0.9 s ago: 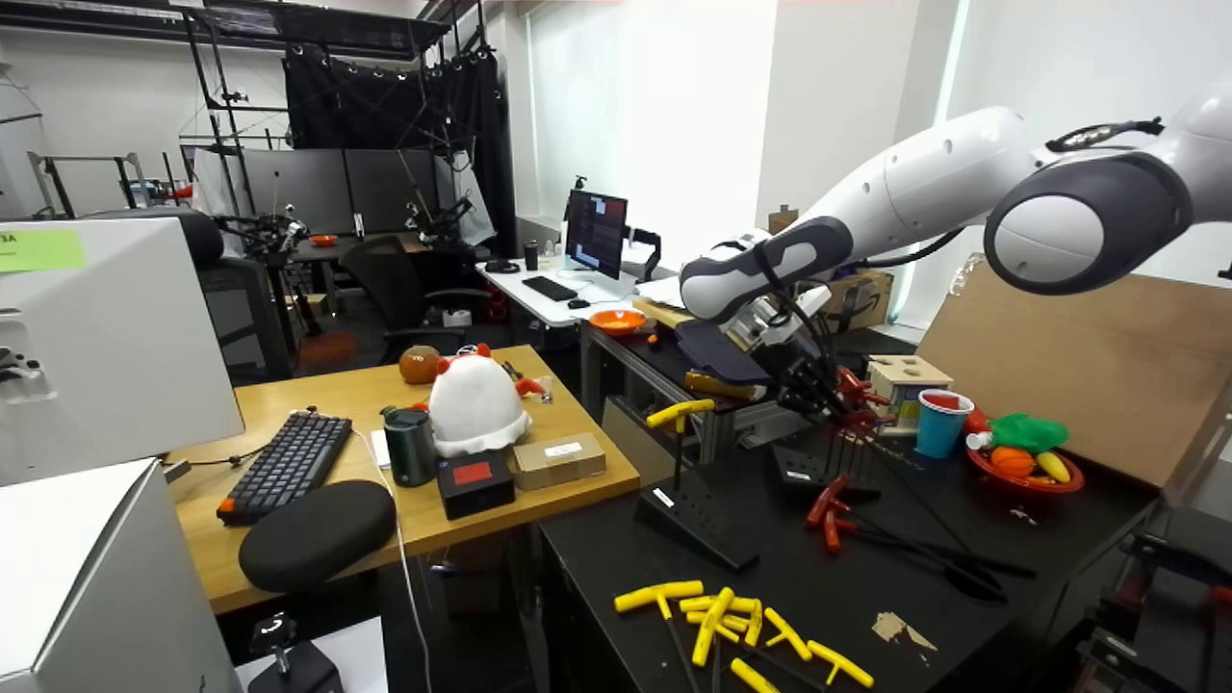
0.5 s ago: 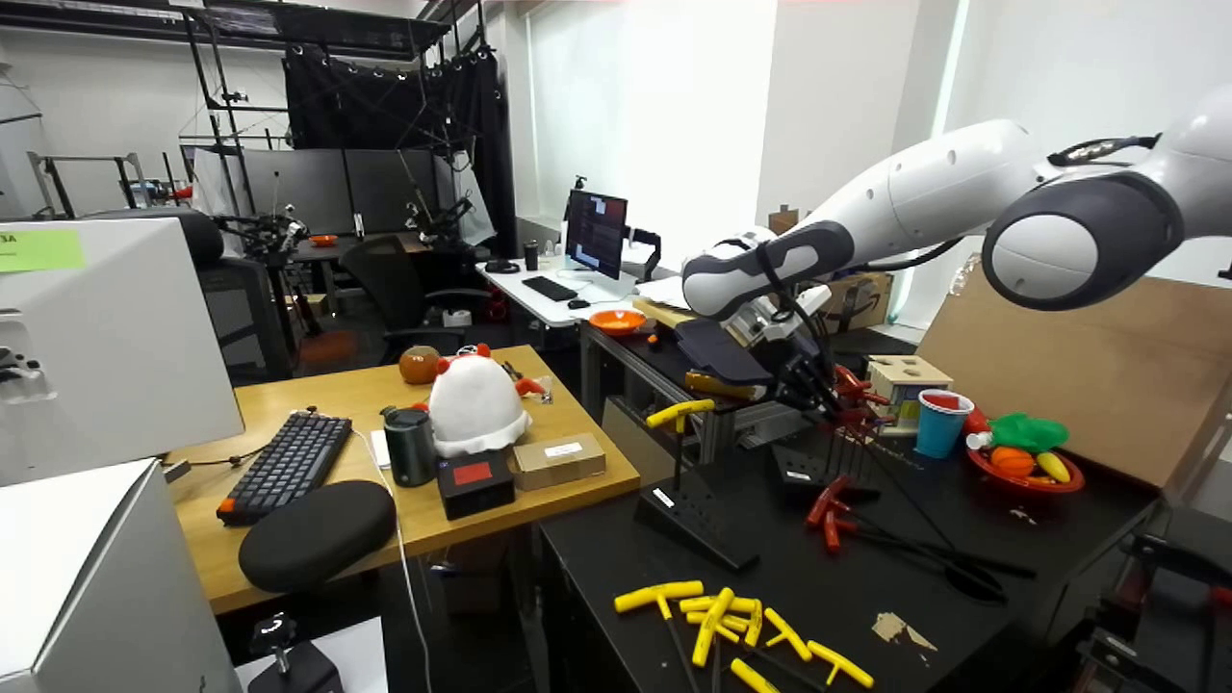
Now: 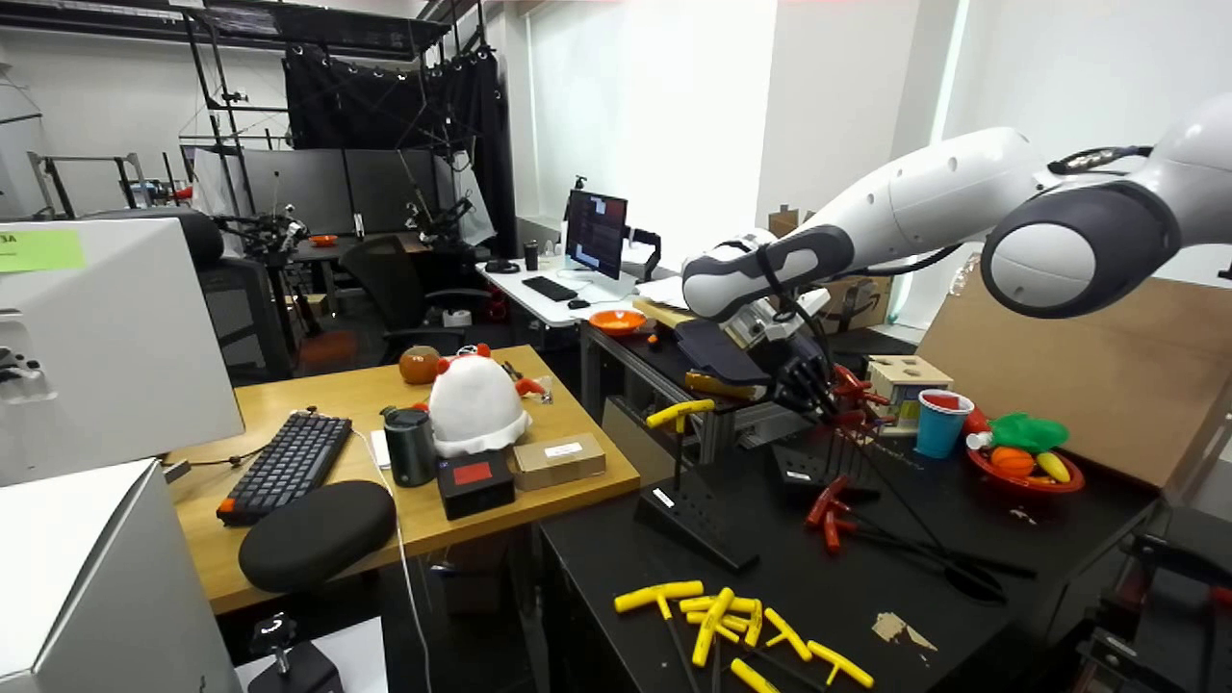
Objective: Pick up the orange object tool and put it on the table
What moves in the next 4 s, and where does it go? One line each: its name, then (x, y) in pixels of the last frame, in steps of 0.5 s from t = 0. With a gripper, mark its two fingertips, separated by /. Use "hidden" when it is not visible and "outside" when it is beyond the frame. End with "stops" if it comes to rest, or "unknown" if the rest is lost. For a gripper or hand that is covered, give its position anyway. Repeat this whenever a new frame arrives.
orange T-handle hex key: (876, 472) (872, 475) (877, 504) (882, 535) (886, 558) stops
gripper: (836, 419)/(832, 424) (839, 427)/(835, 433) (845, 439)/(842, 445) (847, 434)/(838, 448) (844, 417)/(827, 441) (824, 389)/(803, 408) (803, 372)/(777, 383) (779, 356)/(748, 362) (769, 333)/(736, 339)

